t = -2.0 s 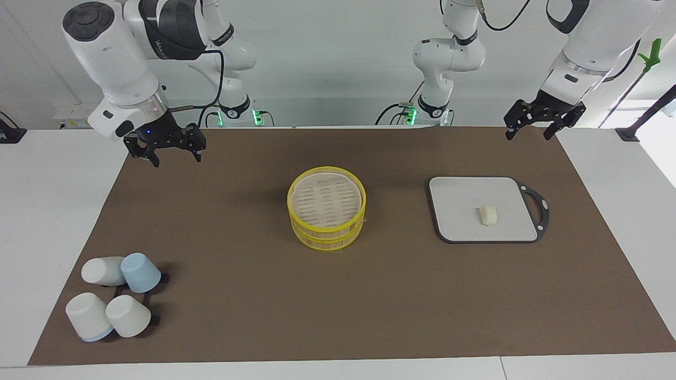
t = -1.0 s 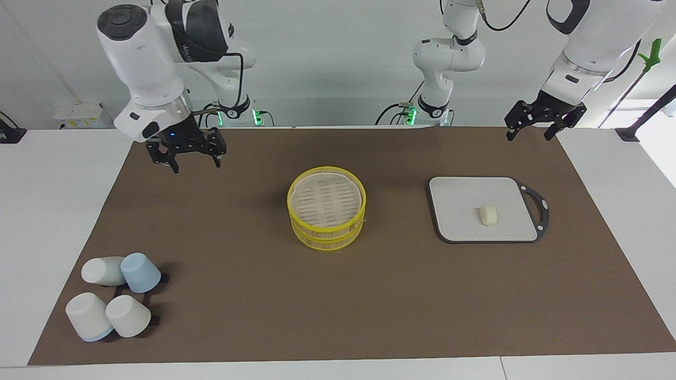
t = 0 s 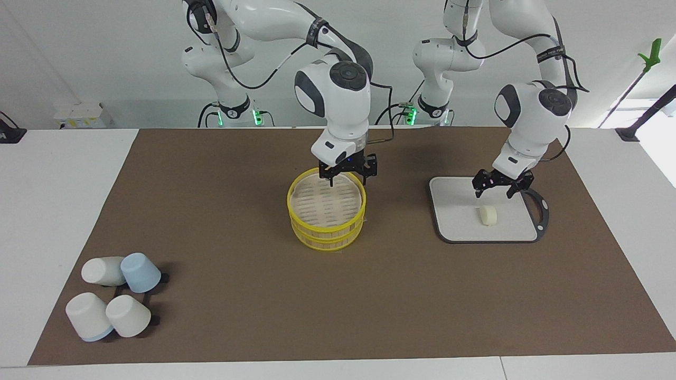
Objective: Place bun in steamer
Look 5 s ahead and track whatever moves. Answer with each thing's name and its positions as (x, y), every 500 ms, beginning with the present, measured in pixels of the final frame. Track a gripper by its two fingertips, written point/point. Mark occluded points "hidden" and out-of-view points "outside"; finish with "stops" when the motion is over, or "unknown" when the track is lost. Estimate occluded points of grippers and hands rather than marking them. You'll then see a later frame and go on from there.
yellow-rimmed steamer lid: (326, 203) (326, 203) (326, 203) (326, 203) (326, 203) (318, 208) (227, 245) (180, 255) (189, 250) (192, 248) (195, 246)
small white bun: (487, 215) (487, 215) (487, 215) (487, 216) (488, 216) (494, 211) (448, 197) (362, 201) (340, 209) (335, 216) (333, 216)
left gripper: (331, 187)/(364, 184) (338, 192)/(372, 191) (345, 196)/(378, 197) (348, 200)/(377, 201) (353, 204)/(370, 205) (355, 207)/(359, 208) (274, 233)/(278, 233) (228, 242)/(233, 243) (236, 239)/(241, 240) stops
right gripper: (476, 196)/(510, 197) (473, 207)/(505, 208) (472, 213)/(502, 214) (476, 216)/(497, 215) (479, 216)/(496, 214) (485, 211)/(502, 209) (438, 197)/(455, 194) (353, 198)/(369, 196) (331, 207)/(347, 205) (325, 214)/(346, 211) (335, 205)/(367, 200)

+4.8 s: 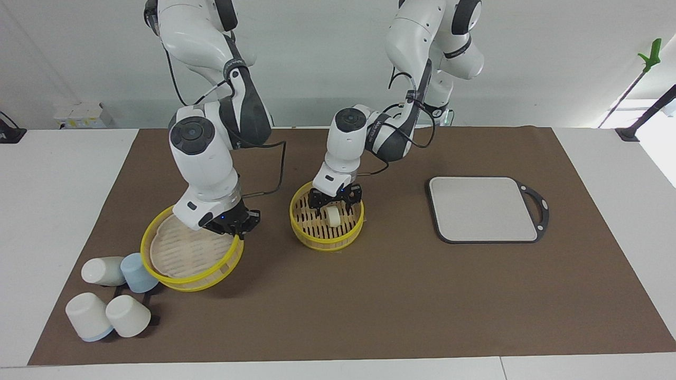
yellow-rimmed steamer lid: (192, 247) (205, 241) (278, 209) (314, 200) (331, 198) (330, 201) stops
left gripper: (238, 237)/(243, 239) (250, 233)/(255, 234) (320, 206)/(324, 207) (353, 199)/(357, 200) (368, 198)/(372, 199) (367, 203)/(371, 204) (365, 205)/(370, 206) (362, 205)/(368, 206) (335, 211)/(359, 210) (299, 213)/(338, 210) (241, 202)/(284, 195)
right gripper: (318, 214)/(349, 210) (378, 182)/(412, 177) (475, 154)/(509, 152) (498, 148)/(534, 147) (507, 146)/(545, 146) stops

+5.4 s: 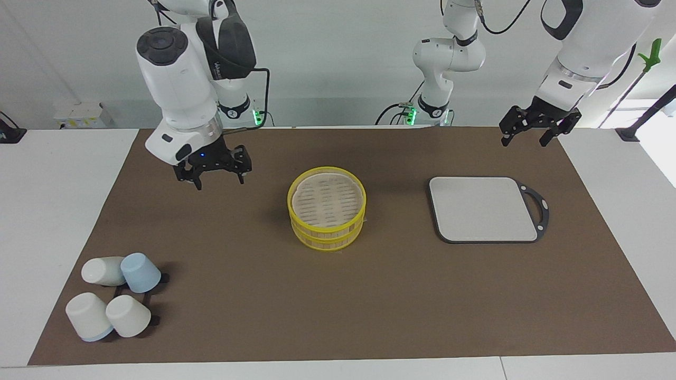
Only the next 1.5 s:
left gripper: (199, 190)/(242, 184) (175, 172)/(217, 168) (164, 169)/(207, 166) (159, 170)/(203, 167)

